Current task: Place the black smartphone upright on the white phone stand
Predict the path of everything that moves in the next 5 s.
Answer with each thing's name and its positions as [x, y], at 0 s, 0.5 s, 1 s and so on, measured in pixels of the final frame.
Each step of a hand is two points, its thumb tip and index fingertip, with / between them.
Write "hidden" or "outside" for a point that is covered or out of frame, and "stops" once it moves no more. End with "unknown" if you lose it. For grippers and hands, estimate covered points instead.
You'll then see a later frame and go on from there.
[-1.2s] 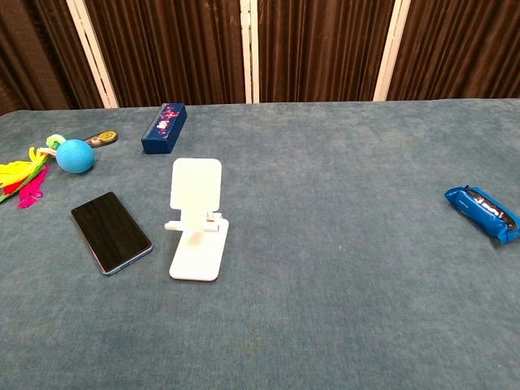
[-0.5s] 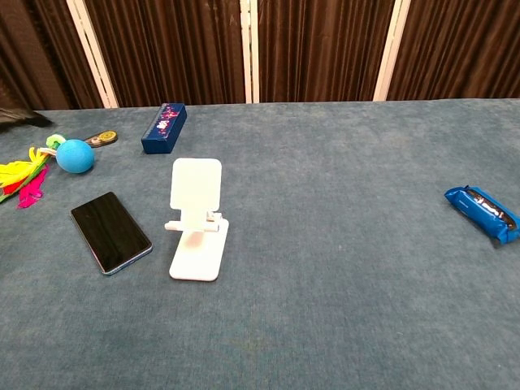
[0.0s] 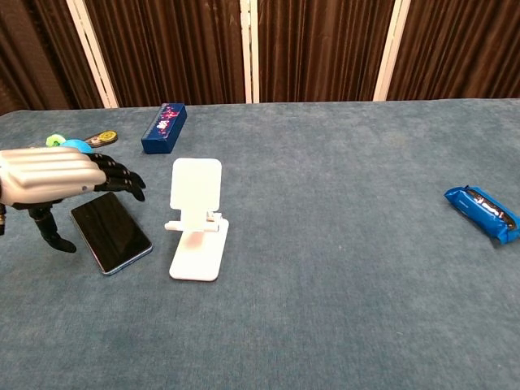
black smartphone: [111, 232] [111, 232] [106, 233] [108, 169] [153, 121] [193, 139] [197, 157] [193, 159] [197, 169] stops
five-fingered robot hand: [75, 250]/[143, 200] [79, 262]/[144, 219] [88, 259]/[134, 230] [93, 206]/[140, 172] [130, 146]/[188, 128] [165, 167]/[225, 168] [169, 187]/[228, 189] [167, 188]/[226, 191] [162, 193]/[232, 197] [154, 189]/[249, 189] [139, 136]/[232, 100]

